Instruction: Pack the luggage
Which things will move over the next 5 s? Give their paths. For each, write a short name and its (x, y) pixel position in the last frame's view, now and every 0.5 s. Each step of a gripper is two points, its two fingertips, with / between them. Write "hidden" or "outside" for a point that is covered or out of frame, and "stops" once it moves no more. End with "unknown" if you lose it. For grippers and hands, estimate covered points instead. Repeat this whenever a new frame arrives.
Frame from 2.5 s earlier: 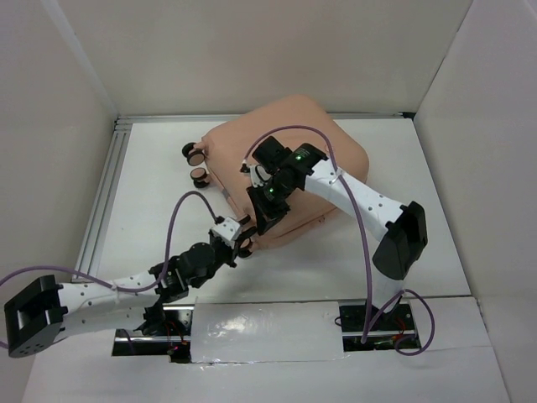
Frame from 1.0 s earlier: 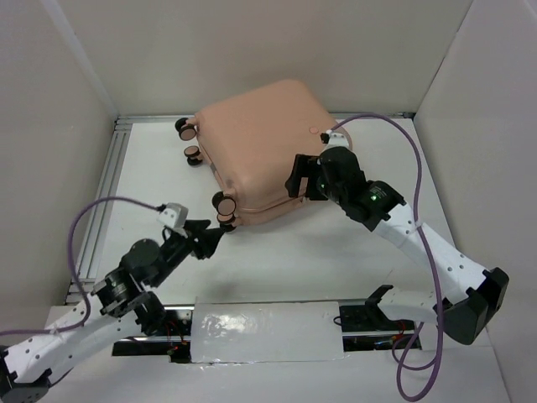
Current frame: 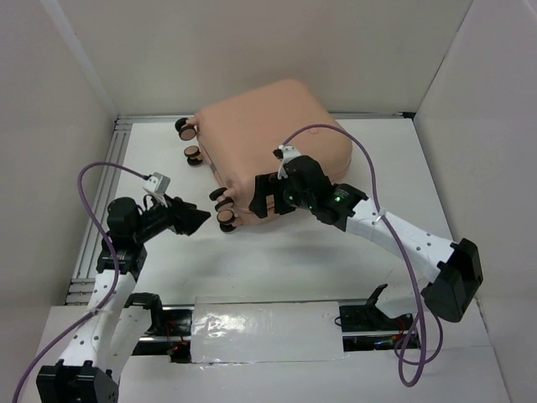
robot's left gripper: (195, 205)/(209, 212) (204, 228)/(216, 232) (216, 216)/(229, 224) (230, 210)/(235, 217) (231, 210)/(235, 215) (230, 205)/(236, 211) (236, 206)/(243, 215) (244, 213)/(244, 213) (239, 209)/(244, 214) (234, 207)/(240, 213) (234, 216)/(241, 222)
robot's right gripper: (251, 206)/(277, 199) (245, 193)/(271, 187) (244, 196)/(270, 190) (244, 195)/(271, 189) (245, 194)/(272, 189) (246, 195)/(273, 190) (247, 194)/(274, 190) (249, 193)/(277, 189) (258, 189)/(287, 186) stops

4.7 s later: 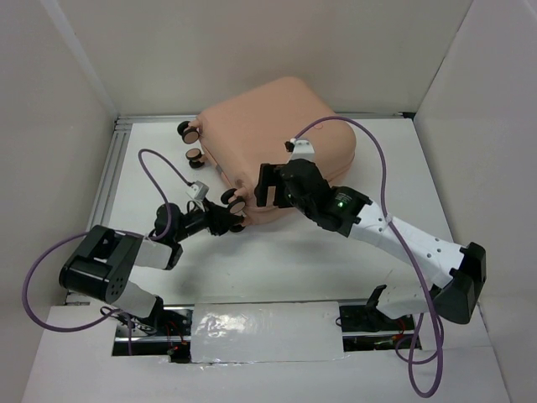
robot's left gripper: (233, 210)/(240, 216) (236, 217)/(243, 222) (242, 213)/(247, 217) (243, 212)/(247, 214) (245, 210)/(248, 214) (248, 213)/(248, 213) (253, 216)/(253, 216) (255, 218)/(255, 218) (257, 217)/(257, 217) (252, 217)/(252, 217) (240, 214)/(240, 214)
robot's right gripper: (256, 190)/(286, 188) (258, 191)/(289, 188) (259, 190)/(289, 188) (259, 191)/(289, 189) (258, 192)/(288, 189) (256, 196)/(286, 193) (258, 207)/(274, 206) (252, 209)/(260, 208) (248, 208)/(252, 207) (234, 207)/(239, 205) (215, 203)/(218, 202)

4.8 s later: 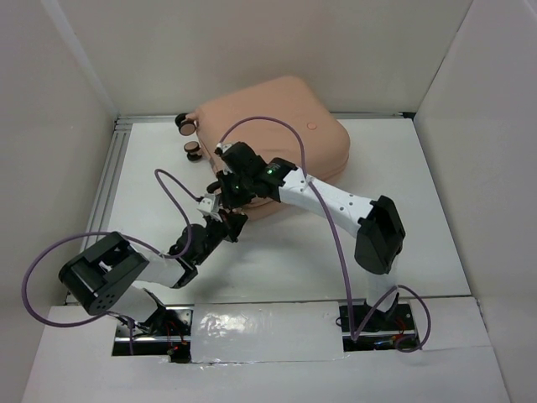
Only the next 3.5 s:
pink hard-shell suitcase: (268, 146) (260, 142) (261, 139) (263, 140) (263, 140) (259, 139) (247, 144) (232, 149)
robot's left gripper: (247, 216)/(247, 216) (220, 204)/(220, 204) (216, 201)/(216, 201) (226, 204)/(226, 204) (232, 205)/(232, 205) (245, 206)/(245, 206) (263, 202)/(263, 202) (271, 199)/(271, 199)
robot's right gripper: (224, 204)/(228, 203) (195, 189)/(197, 188) (203, 140)/(224, 135) (346, 110)/(373, 117) (344, 146)/(365, 152) (339, 142)/(357, 143) (326, 146)/(341, 147) (313, 152)/(329, 153)

